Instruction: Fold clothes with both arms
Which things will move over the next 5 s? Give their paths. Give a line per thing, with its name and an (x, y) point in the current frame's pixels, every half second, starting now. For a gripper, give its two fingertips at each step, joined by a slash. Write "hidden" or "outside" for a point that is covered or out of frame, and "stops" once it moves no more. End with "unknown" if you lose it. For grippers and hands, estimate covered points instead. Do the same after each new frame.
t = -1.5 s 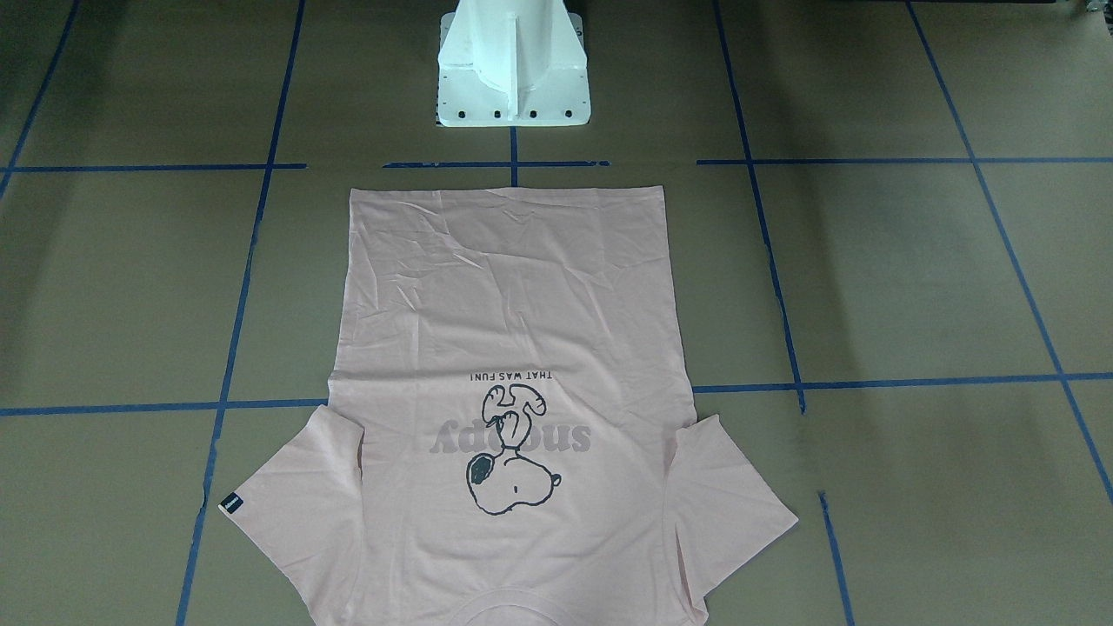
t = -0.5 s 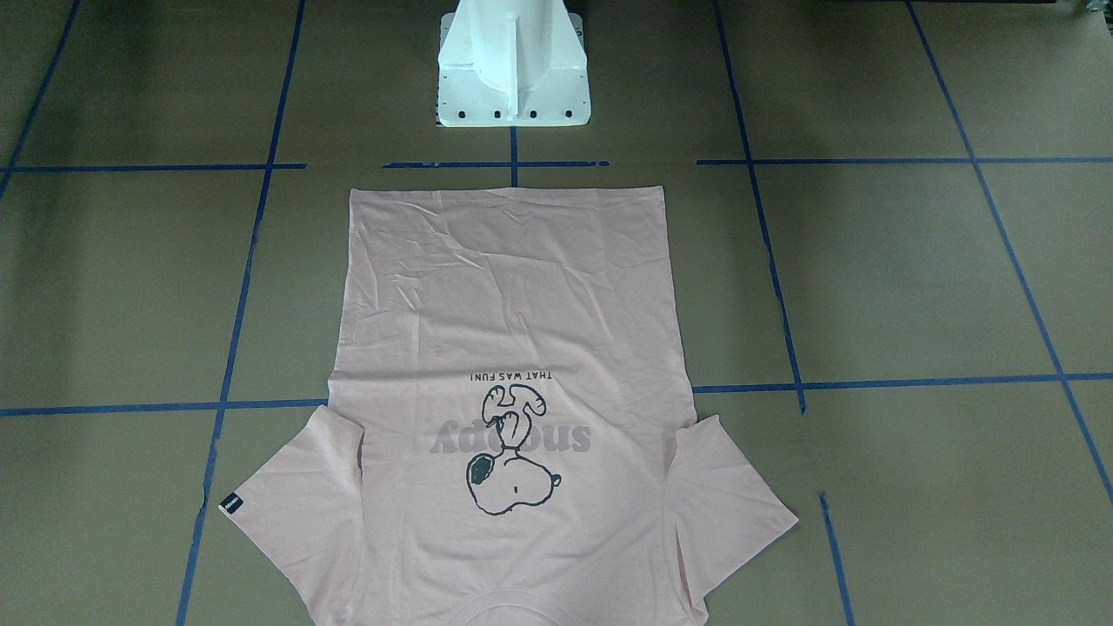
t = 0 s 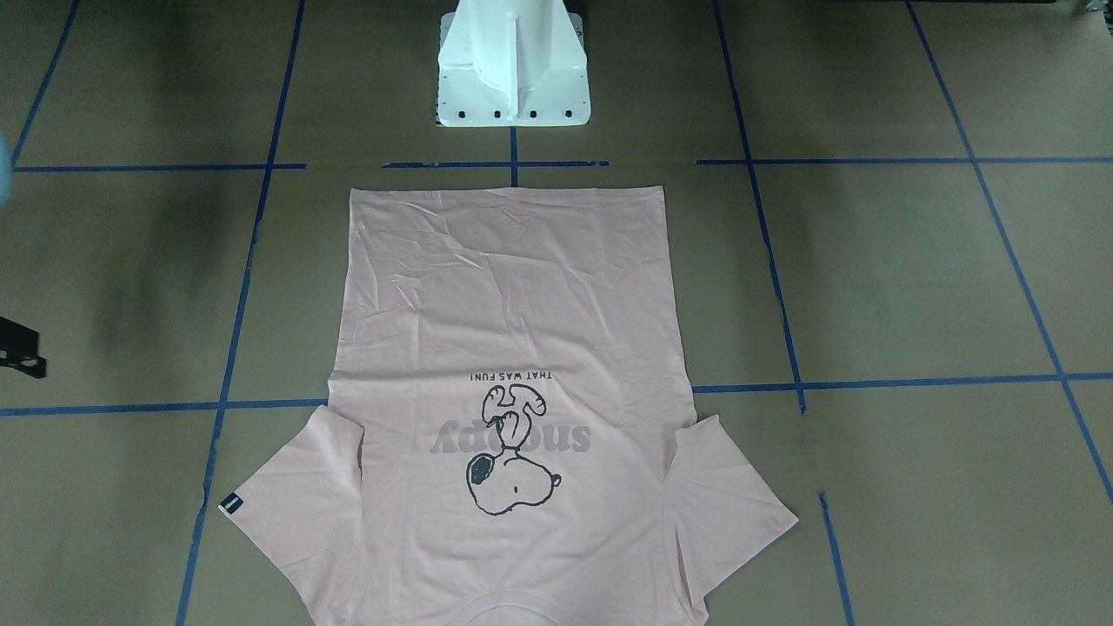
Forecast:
robot's left gripper: outside outside outside/(1110, 320) stops
robot's right gripper: (36, 371)/outside (149, 461)/(73, 480) (219, 490)/(144, 505) (255, 497)/(184, 512) (265, 498)/(196, 513) (263, 497)/(202, 510) (248, 503)/(226, 507) (250, 507)/(249, 507) (327, 497)/(326, 498) (418, 493)/(416, 494) (443, 489)/(421, 498)

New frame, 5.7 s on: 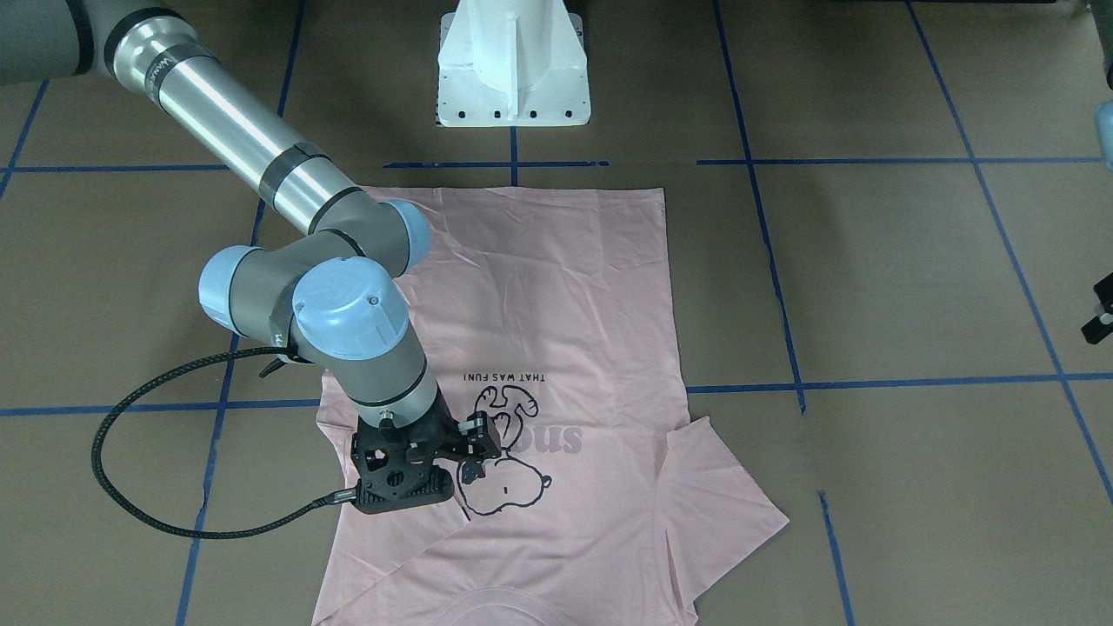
robot's left gripper: outside/(1094, 341) (994, 404)/(923, 397) (874, 466)/(805, 467) (833, 509)/(766, 512) (820, 525)/(757, 527) (807, 522)/(749, 523) (796, 524)/(756, 525) (766, 529)/(765, 529) (688, 513)/(687, 513) (585, 512)/(585, 513) (585, 508)/(558, 512)
robot's right gripper: (481, 471)/(409, 484) (400, 402)/(321, 401) (289, 352)/(210, 352) (232, 343)/(154, 345) (230, 346)/(151, 349) stops

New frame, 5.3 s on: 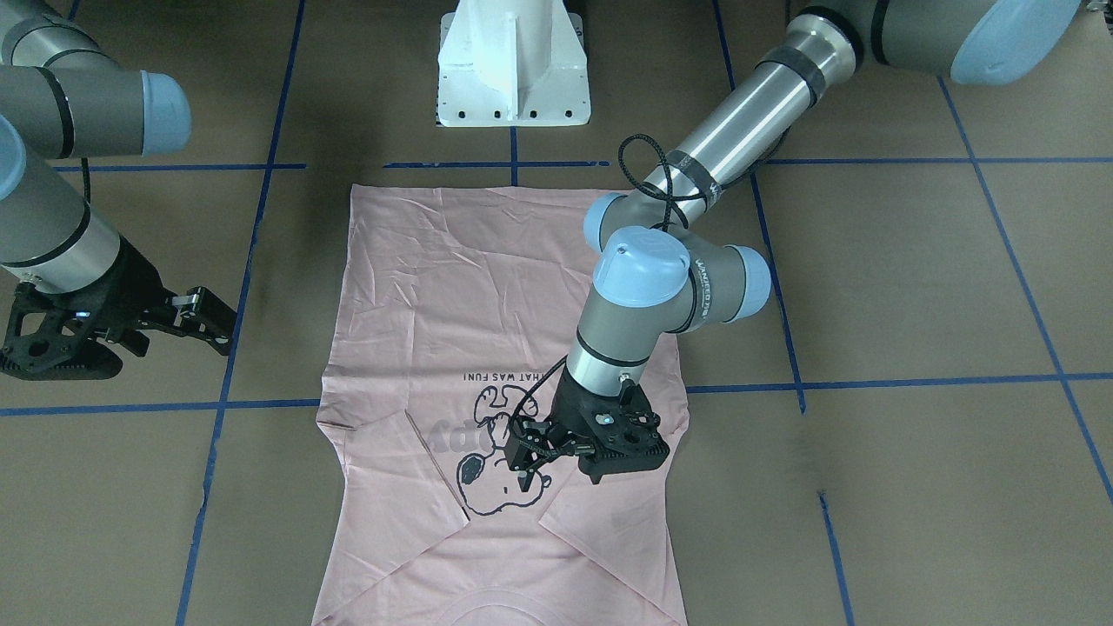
robot's left gripper: (586, 486)/(527, 491) (631, 392)/(565, 392) (684, 297)/(619, 291) (685, 284)/(622, 277) (679, 281)/(616, 275) (673, 279)/(610, 271) (672, 278)/(609, 271) (672, 278)/(609, 271) (670, 277)/(607, 269) (660, 247)/(603, 245) (659, 196)/(608, 207)
robot's right gripper: (229, 348)/(151, 350) (263, 293)/(192, 296) (349, 235)/(290, 233) (401, 194)/(348, 191) (390, 192)/(337, 187) (387, 198)/(334, 192) (383, 201)/(331, 195) (372, 202)/(347, 199) (362, 199)/(361, 199) stops

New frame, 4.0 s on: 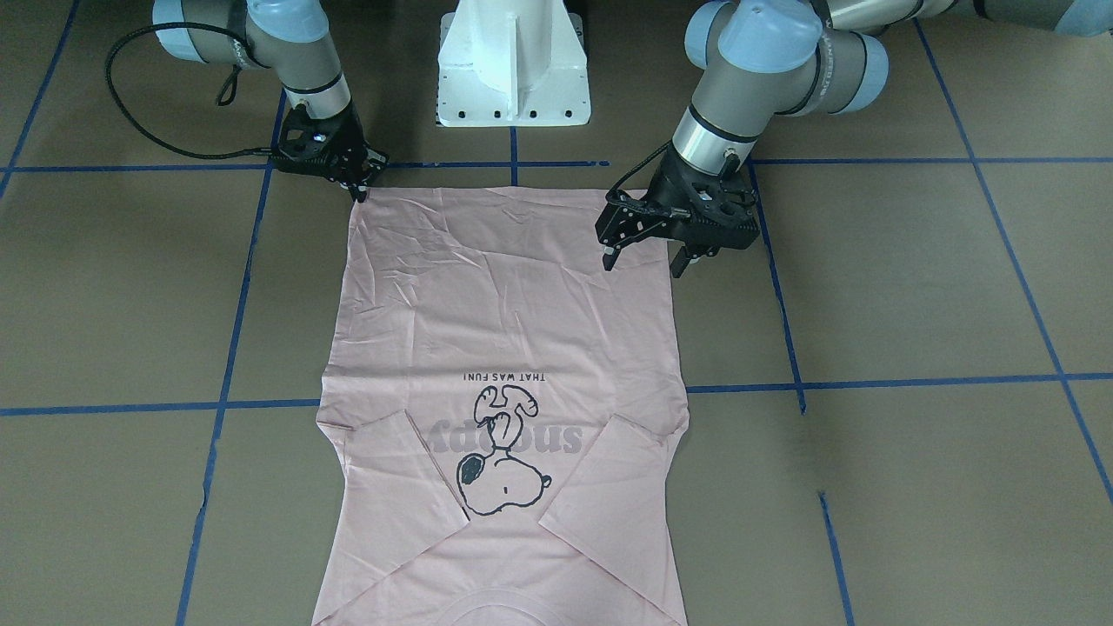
pink Snoopy T-shirt: (504, 417) (504, 417) (504, 417) (504, 417) (504, 417) (504, 417) (504, 417) (504, 416) (504, 416) (507, 383) (511, 343)
robot's left gripper: (670, 277)/(608, 269) (661, 251)/(603, 249) (659, 198)/(608, 208) (671, 199)/(623, 215) (684, 197)/(638, 216) (679, 190)/(635, 208) (666, 192)/(636, 204) (650, 196)/(643, 199) (645, 194)/(644, 195) (643, 191)/(642, 191) (629, 152)/(628, 152)
robot's right gripper: (362, 200)/(361, 199) (365, 194)/(364, 194) (362, 192)/(361, 192) (361, 193)/(360, 193) (362, 194)/(361, 194) (362, 194)/(361, 194) (361, 194)/(360, 194) (361, 194)/(360, 194) (361, 194)/(360, 194) (363, 188)/(362, 188) (355, 156)/(354, 155)

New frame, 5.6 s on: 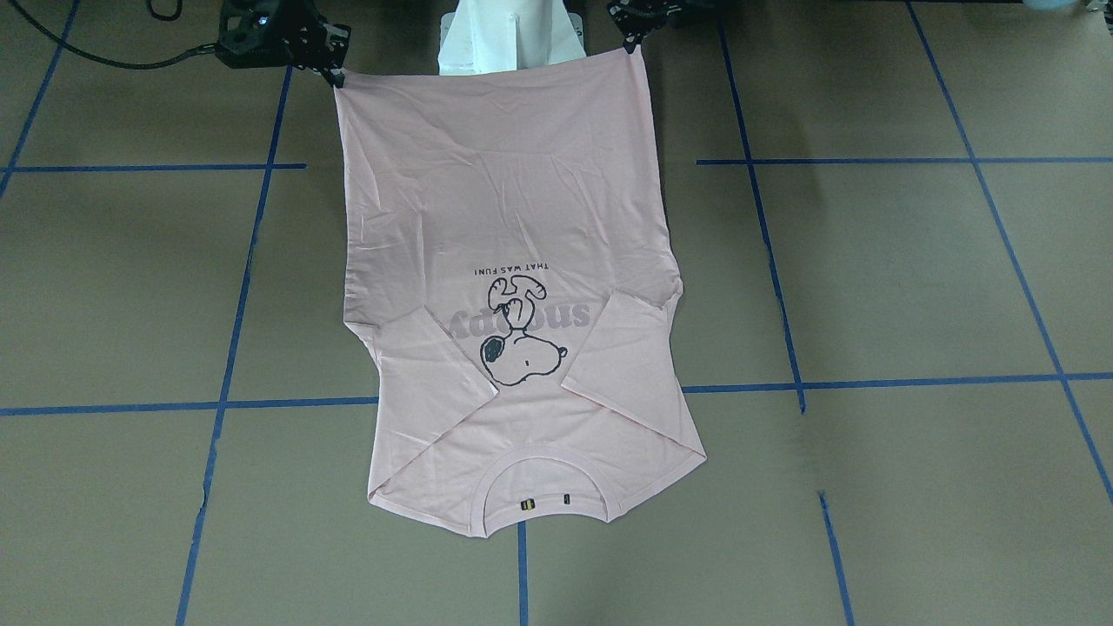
pink Snoopy T-shirt: (515, 296) (516, 305) (520, 332) (525, 361) (527, 380) stops
robot's left gripper: (628, 54)/(628, 54) (636, 82)/(635, 82) (671, 207)/(670, 207) (708, 325)/(708, 325) (722, 386)/(721, 386) (723, 407)/(722, 407) (711, 410)/(711, 410) (720, 408)/(706, 414) (739, 389)/(691, 409) (721, 357)/(668, 375) (712, 349)/(658, 366)
robot's right gripper: (341, 83)/(340, 84) (366, 107)/(365, 107) (363, 236)/(362, 236) (366, 366)/(365, 366) (355, 444)/(353, 444) (347, 470)/(346, 470) (362, 468)/(361, 468) (378, 460)/(357, 456) (393, 422)/(335, 416) (371, 352)/(315, 343) (378, 325)/(324, 317)

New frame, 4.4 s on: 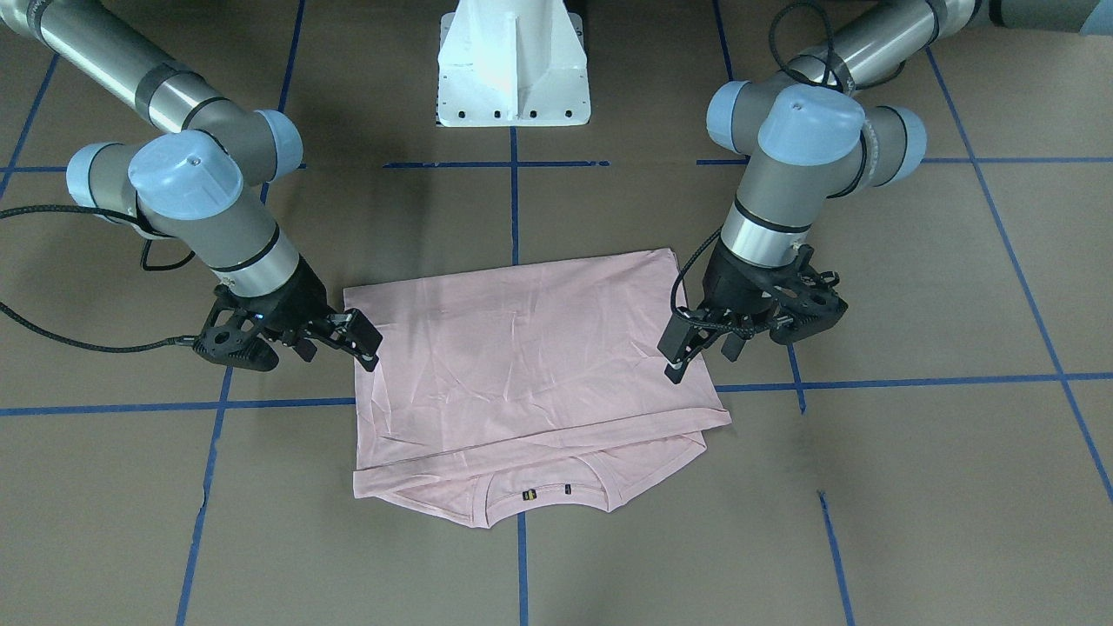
pink Snoopy T-shirt: (527, 383) (527, 383) (527, 383) (527, 383) (527, 383) (508, 364) (455, 311) (402, 259) (395, 248) stops
robot's left gripper: (726, 363)/(673, 382) (713, 349)/(659, 366) (711, 345)/(656, 361) (711, 342)/(657, 358) (713, 341)/(658, 358) (712, 342)/(658, 358) (709, 341)/(653, 357) (705, 339)/(650, 355) (680, 314)/(624, 327) (611, 220)/(562, 238) (588, 201)/(546, 225)
robot's right gripper: (374, 368)/(317, 359) (375, 329)/(321, 321) (385, 317)/(331, 310) (386, 312)/(335, 306) (374, 313)/(347, 310) (362, 305)/(360, 305) (318, 245)/(316, 245) (305, 127)/(304, 127) (332, 98)/(313, 97) (336, 143)/(288, 144) (324, 184)/(273, 191)

